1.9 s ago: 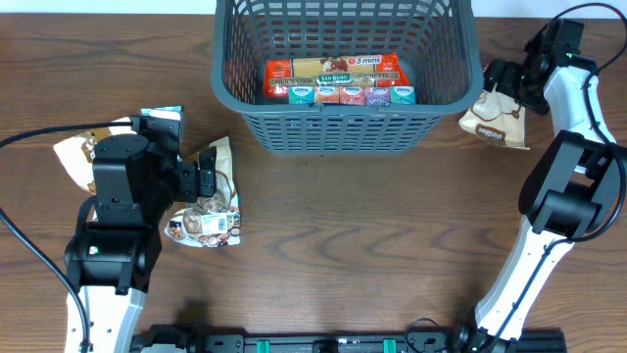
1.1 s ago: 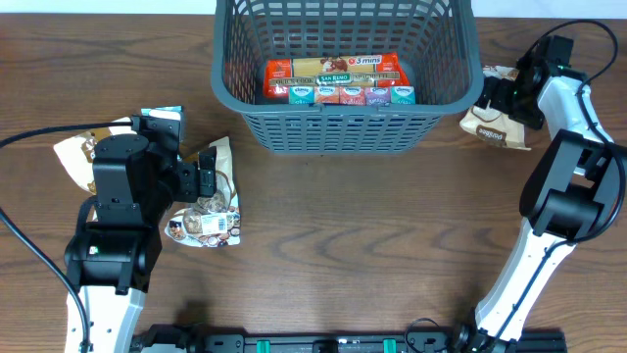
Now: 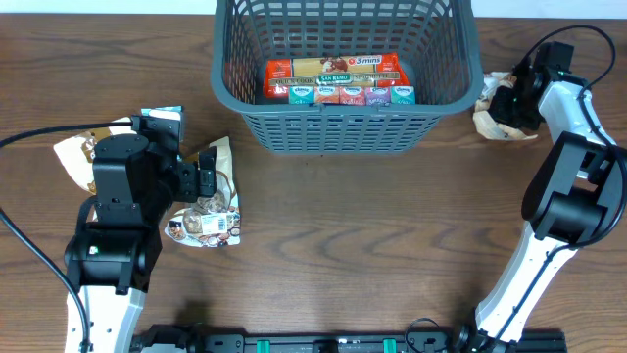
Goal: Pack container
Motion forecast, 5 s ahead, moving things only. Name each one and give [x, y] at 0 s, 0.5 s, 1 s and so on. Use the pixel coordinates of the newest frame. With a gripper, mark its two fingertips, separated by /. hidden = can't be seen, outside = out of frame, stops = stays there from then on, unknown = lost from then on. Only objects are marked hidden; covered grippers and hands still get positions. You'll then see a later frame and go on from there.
beige snack pouch: [504, 107] [513, 84] [530, 56] [542, 39] [520, 39] [434, 33] [336, 55] [312, 92] stops
robot's left gripper: [154, 136]/[212, 146] [154, 136]/[212, 146] [154, 136]/[212, 146] [154, 136]/[212, 146] [154, 136]/[212, 146] [154, 136]/[212, 146] [154, 136]/[212, 146] [154, 136]/[212, 146] [143, 132]/[203, 141] [105, 153]/[168, 153] [43, 189]/[105, 164]
robot's right gripper: [499, 119]/[499, 119] [500, 114]/[500, 114] [542, 58]/[542, 58] [586, 13]/[586, 13] [530, 6]/[530, 6] [419, 17]/[419, 17] [339, 60]/[339, 60] [322, 86]/[337, 54] [321, 78]/[339, 40] [441, 33]/[518, 5] [540, 125]/[623, 136]

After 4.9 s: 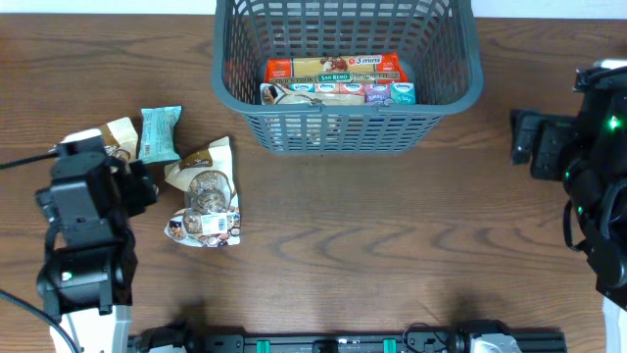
beige snack pouch: [107, 173] [107, 173] [107, 173] [107, 173] [108, 173] [110, 173] [104, 161] [83, 135] [63, 108] [49, 54] [142, 11]
robot's left gripper: [62, 179]/[125, 161] outside/[46, 158] outside/[20, 117] [40, 171]/[84, 145] [83, 160]/[125, 145] [99, 173]/[138, 158] [107, 168]/[130, 159] [116, 161]/[119, 160] [70, 112]/[73, 111] outside/[4, 14] outside
robot's right gripper: [534, 117]/[617, 126] [543, 128]/[625, 141] [529, 124]/[608, 134] [523, 123]/[600, 131] [512, 121]/[586, 127] [511, 128]/[585, 134] [510, 131]/[584, 137] [510, 135]/[583, 140] [510, 135]/[583, 141] [509, 139]/[582, 145] [508, 141]/[582, 146]

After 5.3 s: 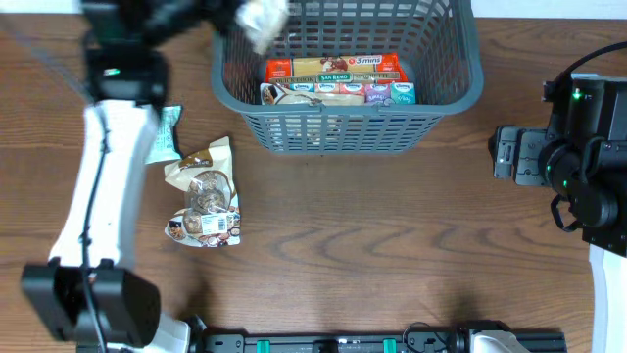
beige snack pouch: [261, 16] [312, 39] [327, 67] [312, 72] stops
small teal packet: [160, 135] hidden [160, 135] [160, 135] [160, 135] [160, 135] [160, 135] [160, 135] [160, 132] [134, 68] hidden
robot's left gripper: outside [321, 19]/[322, 22] [318, 8]/[331, 42] outside [149, 41]/[161, 37] [100, 111]/[132, 107] [122, 107]/[154, 107] [140, 120]/[170, 118] [162, 120]/[164, 120] [125, 45]/[128, 45] outside
robot's right gripper: [508, 144]/[581, 149] [507, 150]/[581, 155] [508, 151]/[582, 156] [508, 151]/[582, 156] [508, 151]/[582, 156] [507, 151]/[581, 156] [506, 153]/[579, 158] stops

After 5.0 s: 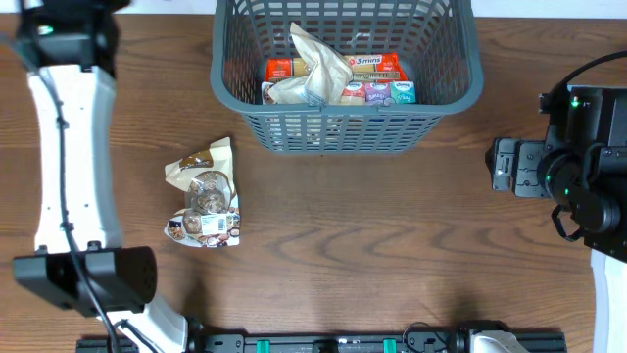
small teal packet: hidden [389, 41] [394, 78] [380, 83] stops
robot's left gripper: outside [376, 17]/[377, 20] [402, 27]/[412, 67] [373, 10]/[392, 52] outside [113, 57]/[154, 56] [147, 148]/[183, 142] [182, 197]/[215, 190] [215, 191]/[249, 191] [201, 184]/[236, 181] [204, 195]/[237, 188]

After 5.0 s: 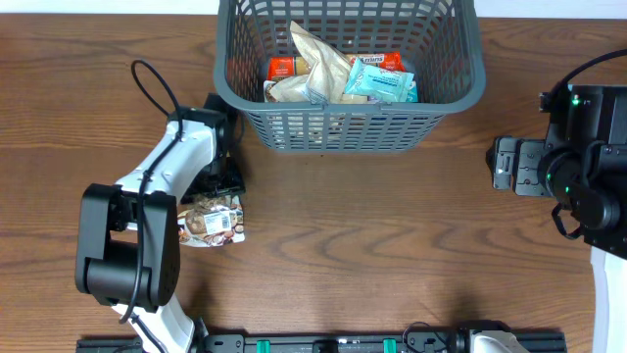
beige snack pouch: [207, 197] [206, 194] [204, 196] [202, 200] [201, 201] [201, 201] [204, 203] [203, 201] [181, 165] [135, 77] [187, 30]
robot's left gripper: [204, 195]/[237, 188] [204, 188]/[242, 177] [201, 196]/[241, 176] [196, 204]/[237, 184] [179, 192]/[222, 171] [183, 182]/[221, 154] [178, 220]/[213, 191] [196, 203]/[198, 201] [194, 178]/[195, 178] [107, 60]/[109, 59] outside

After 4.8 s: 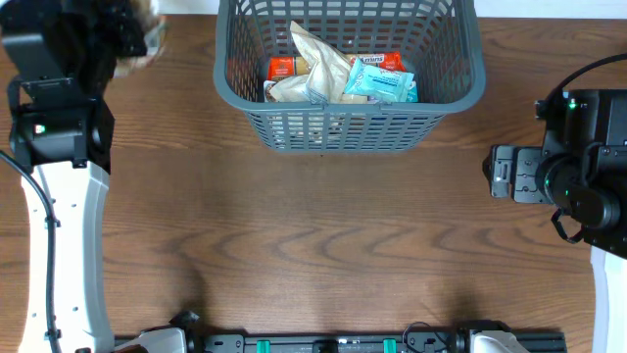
beige snack pouch: [132, 27] [269, 34] [361, 60] [382, 70] stops
robot's left gripper: outside outside [350, 35]/[362, 49] [337, 24]/[369, 60] [151, 26]/[214, 36] [64, 104]/[131, 97] [60, 96]/[128, 89] stops
robot's right gripper: [502, 166]/[574, 170] [500, 166]/[571, 170] [499, 170]/[571, 174] [498, 162]/[569, 165] [518, 136]/[594, 142] [551, 177]/outside [572, 253]/outside [582, 293]/outside [582, 345]/outside [577, 351]/outside [600, 336]/outside

